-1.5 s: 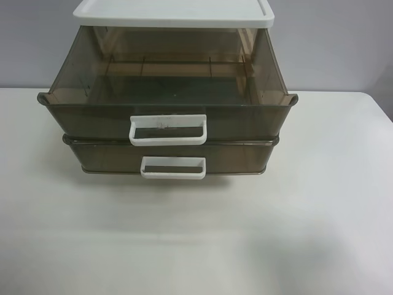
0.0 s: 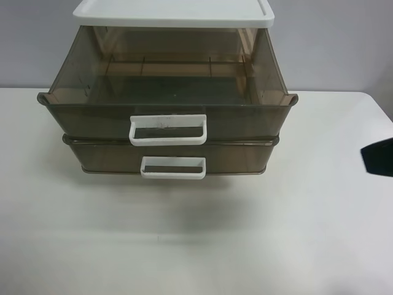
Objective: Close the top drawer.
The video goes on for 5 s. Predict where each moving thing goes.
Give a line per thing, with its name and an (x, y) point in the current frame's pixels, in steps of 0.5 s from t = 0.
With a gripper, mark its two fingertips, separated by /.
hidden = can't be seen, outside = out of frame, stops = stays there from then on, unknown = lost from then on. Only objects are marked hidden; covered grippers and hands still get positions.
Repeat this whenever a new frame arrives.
translucent brown drawer with white handle: (169, 85) (169, 85) (169, 85) (169, 85) (170, 80) (171, 68) (172, 56) (173, 49) (174, 45) stops
black robot gripper: outside outside (187, 269)/(201, 275) (132, 259)/(145, 263) (142, 237)/(154, 240) (140, 196)/(152, 200) (139, 155)/(149, 159) (143, 131)/(152, 135) (151, 118)/(160, 123) (151, 115)/(159, 120) (148, 116)/(157, 120)

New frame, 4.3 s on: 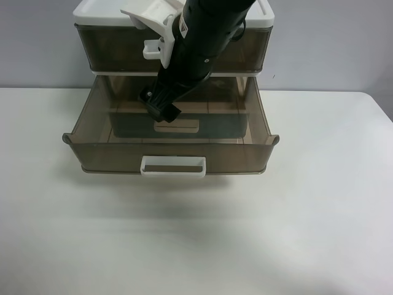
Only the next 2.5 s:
black robot gripper: (152, 115)/(160, 120) (149, 116)/(158, 120) (160, 112)/(169, 116) (230, 77)/(241, 84) outside outside

